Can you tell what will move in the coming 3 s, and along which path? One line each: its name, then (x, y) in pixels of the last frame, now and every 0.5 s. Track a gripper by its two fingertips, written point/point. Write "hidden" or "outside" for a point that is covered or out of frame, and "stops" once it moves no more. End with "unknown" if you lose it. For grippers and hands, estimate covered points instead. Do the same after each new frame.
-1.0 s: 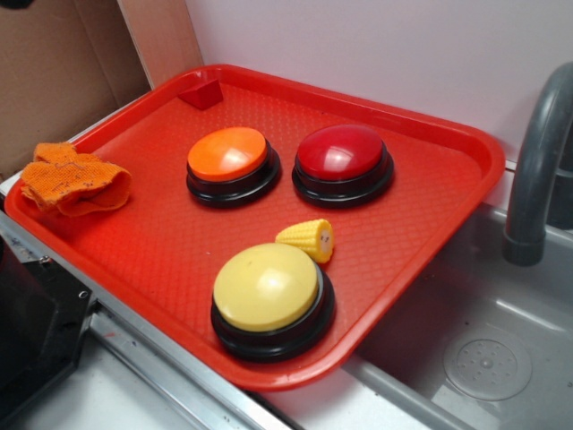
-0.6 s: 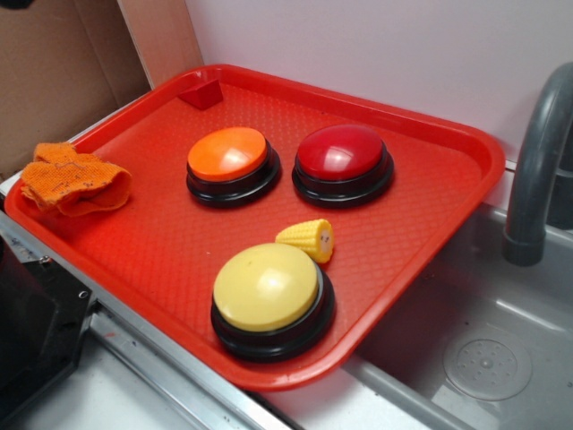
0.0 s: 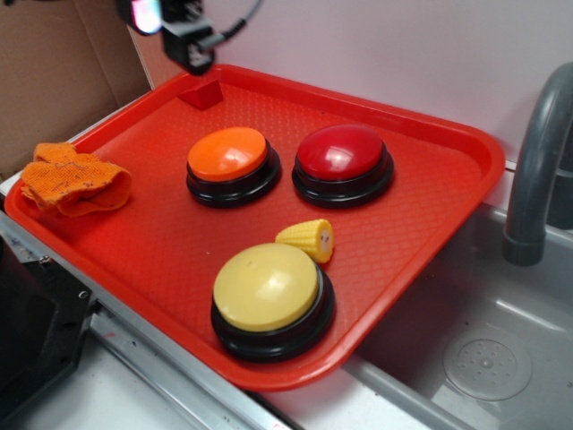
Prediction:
robot's right gripper: (159, 45)/(200, 76) (211, 132)/(253, 162) (197, 153)/(235, 182) (161, 91)/(198, 122) (136, 70)/(177, 99) (103, 39)/(145, 68) (77, 22)/(121, 49)

